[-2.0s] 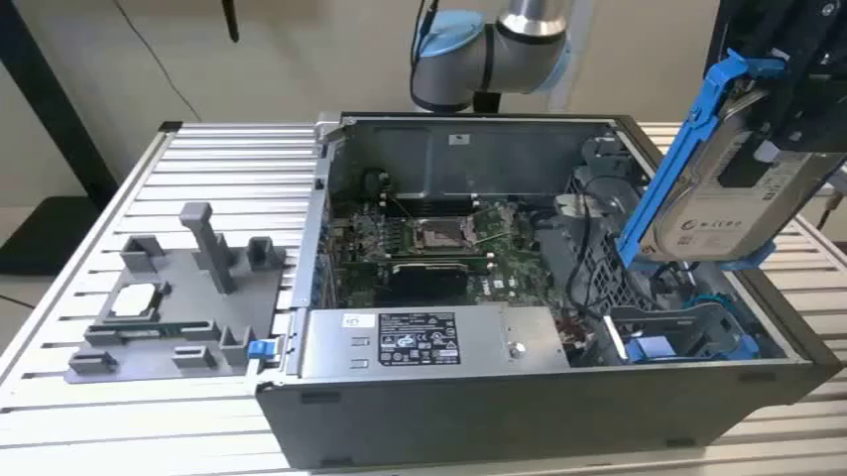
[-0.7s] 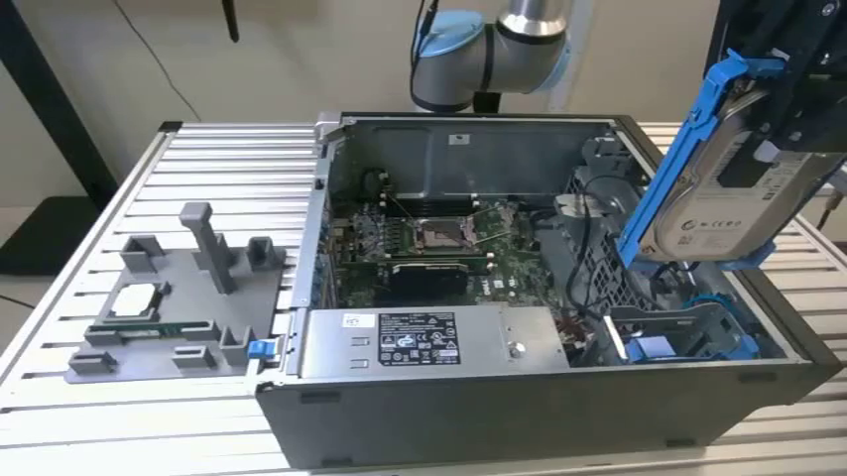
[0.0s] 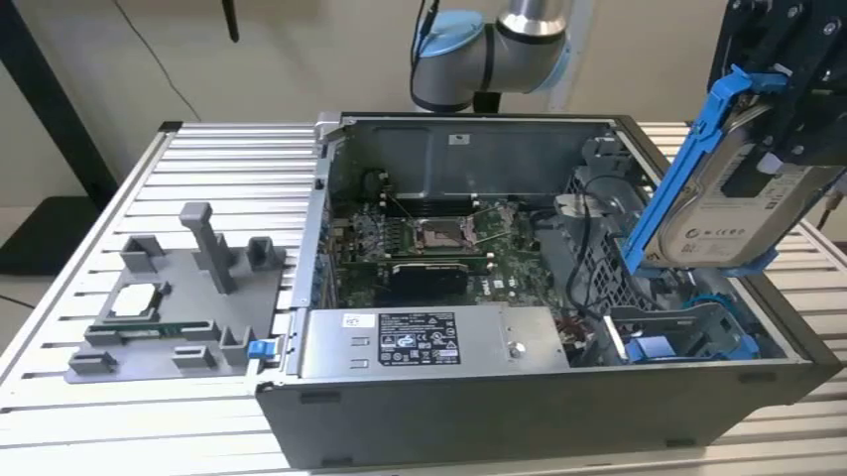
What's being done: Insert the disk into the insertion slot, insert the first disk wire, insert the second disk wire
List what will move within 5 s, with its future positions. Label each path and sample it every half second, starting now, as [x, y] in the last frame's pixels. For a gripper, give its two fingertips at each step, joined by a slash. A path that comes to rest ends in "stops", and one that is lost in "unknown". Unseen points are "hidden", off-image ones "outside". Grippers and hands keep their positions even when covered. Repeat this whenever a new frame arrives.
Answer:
hard disk in blue caddy: [740, 186] [739, 197] [737, 206] [734, 213] [731, 219] [728, 226] [727, 230] [721, 239] [715, 248] [711, 259] [707, 268]
gripper: [726, 182]/[726, 182] [724, 193]/[724, 193] [724, 204]/[724, 204] [720, 216]/[720, 216] [717, 222]/[717, 222] [717, 223]/[717, 223] [715, 226]/[715, 226] [710, 233]/[710, 233] [705, 241]/[705, 241] [703, 250]/[703, 250] [703, 260]/[703, 260]

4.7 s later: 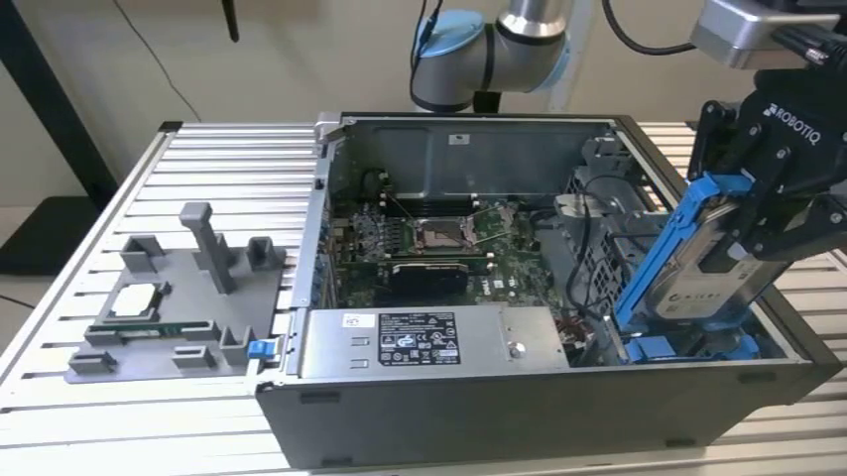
hard disk in blue caddy: [709, 263] [705, 271] [700, 278] [696, 286] [690, 293] [685, 300] [674, 319] [648, 358] [643, 366] stops
gripper: [703, 254]/[703, 254] [701, 263]/[701, 263] [696, 271]/[696, 271] [691, 278]/[691, 278] [686, 285]/[686, 285] [685, 287]/[685, 287] [667, 240]/[724, 321] [670, 234]/[729, 315] [674, 224]/[734, 305] [672, 214]/[730, 293] [667, 204]/[722, 281]

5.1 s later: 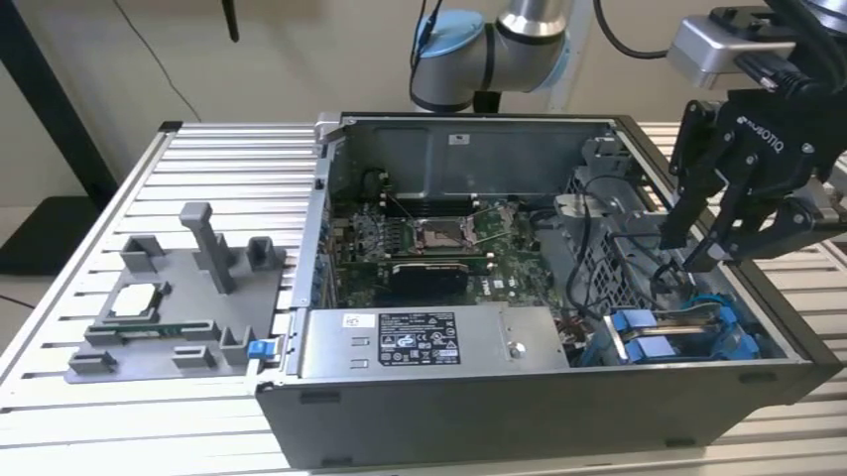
gripper: [667, 202]/[720, 279] [665, 196]/[716, 272] [665, 198]/[716, 274] [670, 215]/[701, 263] [677, 239]/[677, 239] stops

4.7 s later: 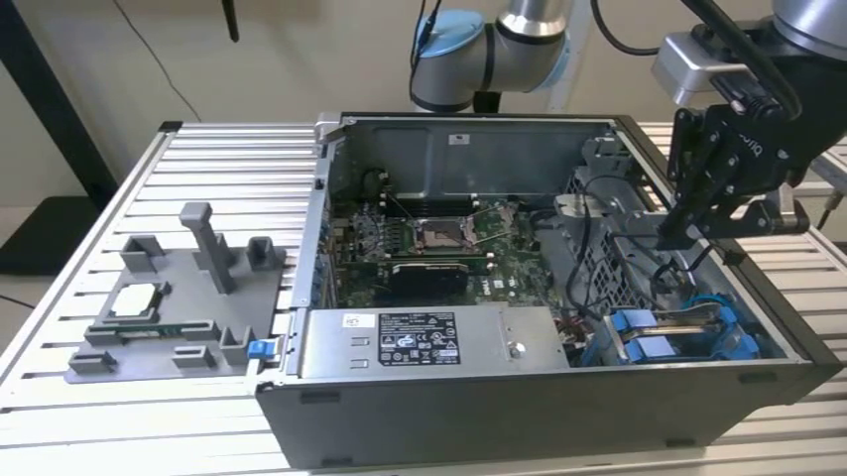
black disk cable: [635, 246] [637, 247] [638, 248] [640, 250] [641, 251] [642, 251] [641, 252] [641, 255] [645, 257] [650, 258] [655, 261]
gripper: [673, 238]/[673, 238] [676, 242]/[676, 242] [681, 247]/[681, 247] [685, 253]/[685, 253] [686, 255]/[686, 255] [685, 255]/[685, 255] [684, 259]/[684, 259] [683, 263]/[683, 263] [688, 270]/[688, 270] [697, 278]/[697, 278] [706, 287]/[706, 287]

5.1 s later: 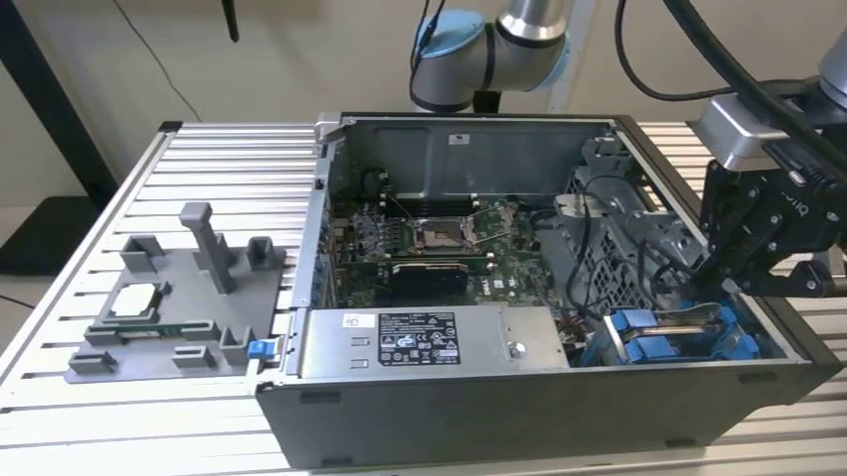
gripper: [707, 288]/[707, 288] [711, 293]/[711, 293] [711, 293]/[711, 293] [710, 294]/[710, 294] [709, 296]/[709, 296] [705, 295]/[705, 295] [704, 297]/[704, 297] [703, 300]/[703, 300] stops

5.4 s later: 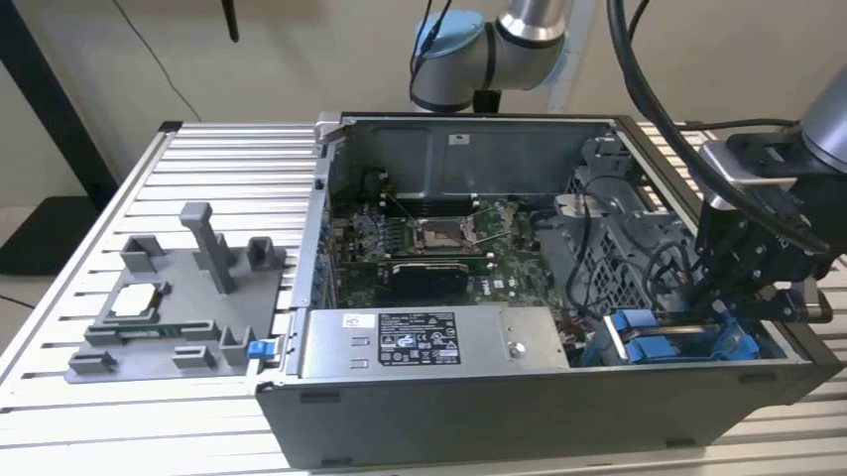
gripper: [700, 308]/[700, 308] [688, 260]/[734, 340] [694, 251]/[742, 332] [703, 238]/[754, 320] [707, 231]/[759, 312] [707, 231]/[759, 312] [707, 231]/[759, 312] [709, 229]/[761, 310] [713, 223]/[767, 304] stops

